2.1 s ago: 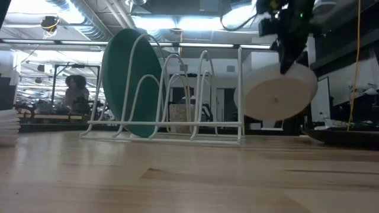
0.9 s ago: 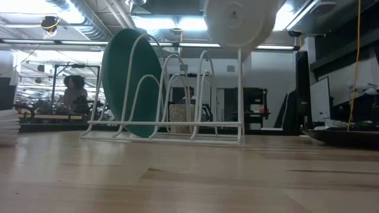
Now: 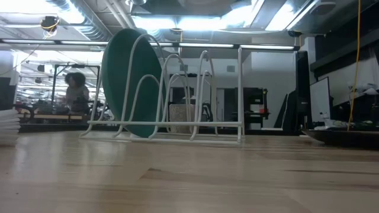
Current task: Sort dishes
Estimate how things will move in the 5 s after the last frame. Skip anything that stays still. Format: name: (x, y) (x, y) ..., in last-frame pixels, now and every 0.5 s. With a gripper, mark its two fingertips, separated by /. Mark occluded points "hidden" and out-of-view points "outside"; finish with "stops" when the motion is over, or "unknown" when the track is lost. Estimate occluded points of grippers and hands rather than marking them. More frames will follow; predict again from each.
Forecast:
white plate: (195, 0) (191, 0) (202, 0) (184, 0) (166, 0) (170, 10) (175, 21) (184, 37) (192, 61) (192, 70) (191, 78)
green plate: (133, 83) (133, 83) (133, 83) (133, 83) (133, 83) (134, 83) (134, 83) (146, 83) (161, 81) stops
white wire dish rack: (168, 98) (168, 98) (168, 98) (168, 98) (168, 98) (169, 98) (170, 98) (190, 97) (208, 96) stops
robot's right gripper: outside outside outside outside outside outside outside outside (184, 8)/(184, 9) (181, 17)/(184, 19) (179, 26)/(182, 29)

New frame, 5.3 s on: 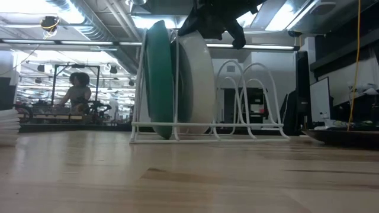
white plate: (191, 83) (183, 85) (180, 87) stops
green plate: (159, 80) (150, 79) stops
white wire dish rack: (207, 96) (199, 95) stops
robot's right gripper: (179, 28)/(182, 30) (166, 24)/(175, 34) (166, 23)/(175, 34) outside/(186, 9) outside (324, 29)/(314, 36) (373, 92)/(362, 92) (378, 136)/(369, 127) (369, 120)/(362, 113) (372, 115)/(366, 107) (361, 113)/(359, 107)

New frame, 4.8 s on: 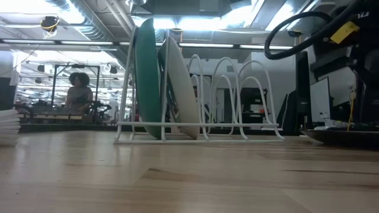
black plate: (360, 138) (360, 138) (360, 138) (359, 135) (353, 124) (348, 109) (344, 91) (348, 70) (338, 41) (299, 25) (269, 35)
robot's right gripper: (368, 114)/(364, 107) (366, 129)/(363, 120) (374, 150)/(370, 136) (370, 136)/(369, 134) (368, 126)/(368, 125) (346, 88)/(346, 87) (358, 67)/(357, 66) (363, 21)/(363, 21) outside outside outside

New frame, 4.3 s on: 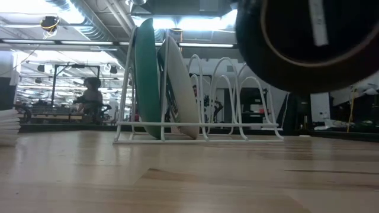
white plate: (179, 88) (180, 88) (181, 88) (184, 88) (188, 88) (190, 88) (190, 88) (190, 88) (186, 87) stops
black plate: (312, 21) (281, 31) (251, 41) (226, 56) (226, 83) (226, 91) (224, 93) (221, 94) stops
green plate: (147, 79) (150, 79) (153, 79) (158, 79) (162, 79) (164, 79) (164, 79) (164, 79) (159, 79) (156, 78) (156, 78)
white wire dish rack: (197, 95) (199, 95) (200, 96) (202, 96) (205, 96) (206, 96) (207, 96) (207, 96) (205, 96) stops
robot's right gripper: outside outside outside (221, 14)/(221, 15) (220, 46)/(220, 46) (220, 53)/(222, 55) (220, 52)/(222, 55) (213, 44)/(215, 47) (214, 28)/(215, 32) outside outside

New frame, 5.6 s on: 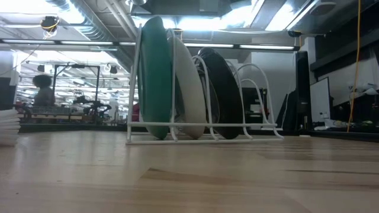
pink plate: hidden hidden hidden hidden (378, 139) (378, 138) (378, 138) (378, 138) (378, 138) (368, 106) (351, 53)

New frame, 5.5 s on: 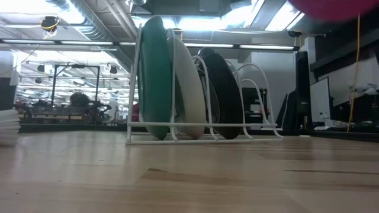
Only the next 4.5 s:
pink plate: (335, 0) (292, 0) (242, 0) (212, 0) (223, 0) (249, 0) (242, 0) (240, 33) (244, 65) (250, 97)
robot's left gripper: outside outside outside outside outside (165, 2)/outside (112, 11)/(110, 4) (104, 25)/(102, 19) stops
robot's right gripper: outside outside outside outside outside outside outside (248, 0)/(248, 1) (255, 38)/(255, 38) (258, 72)/(258, 74)

